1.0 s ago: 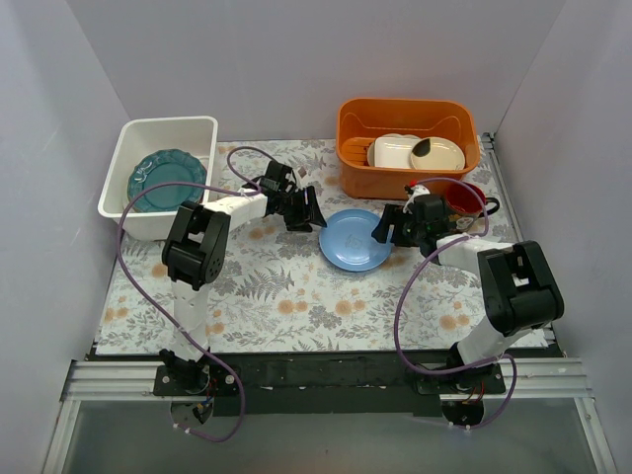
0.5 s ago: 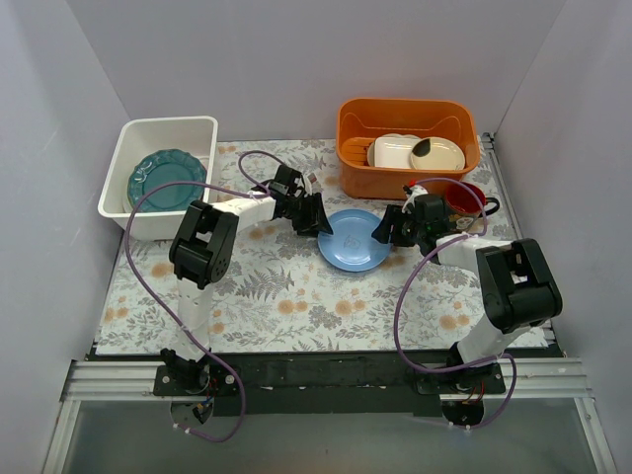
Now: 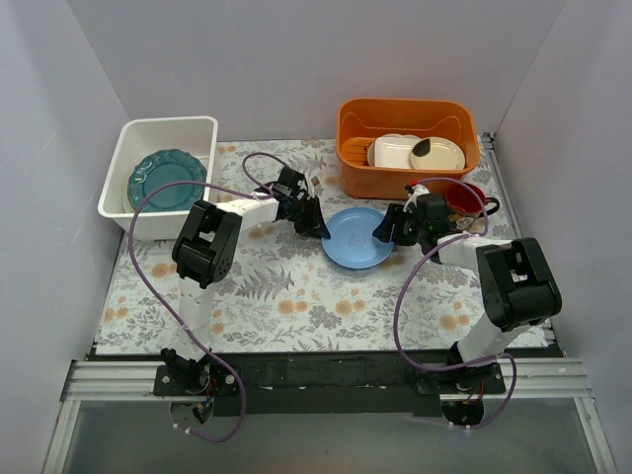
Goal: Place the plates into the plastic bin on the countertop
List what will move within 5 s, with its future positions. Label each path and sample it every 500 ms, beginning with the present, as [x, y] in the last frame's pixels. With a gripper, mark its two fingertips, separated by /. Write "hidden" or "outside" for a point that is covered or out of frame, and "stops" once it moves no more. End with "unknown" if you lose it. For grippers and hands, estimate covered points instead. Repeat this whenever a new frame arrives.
light blue plate: [357, 238] [357, 238] [355, 237] [348, 233] [330, 217] [313, 203] [304, 191] [287, 178] [274, 168] [245, 156] [216, 151]
robot's left gripper: [329, 238]/[330, 237] [328, 237]/[330, 236] [325, 235]/[327, 234] [318, 231]/[320, 231] [299, 217]/[301, 217] [284, 208]/[285, 207] [275, 196]/[277, 195] [257, 189]/[258, 188] [243, 179]/[245, 178] [216, 171]/[217, 170] [188, 173]/[189, 171]

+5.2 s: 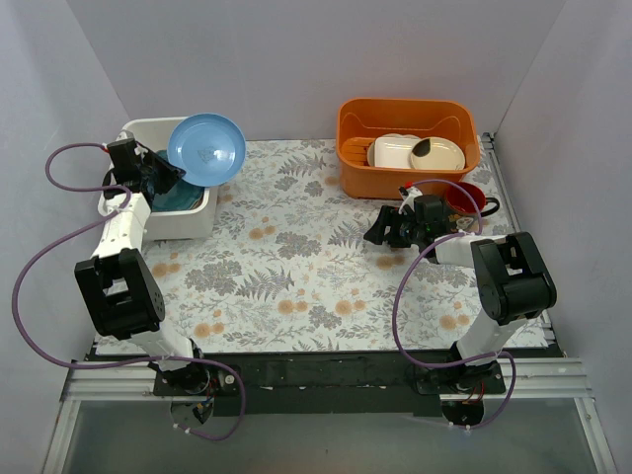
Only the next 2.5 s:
light blue plate: [206, 150] [190, 151] [178, 158] [171, 176] stops
robot's left gripper: [181, 173]/[183, 171] [165, 175]/[166, 173] [154, 179]/[155, 177] [141, 196]/[159, 168] [121, 192]/[141, 161] [146, 177]/[166, 152]

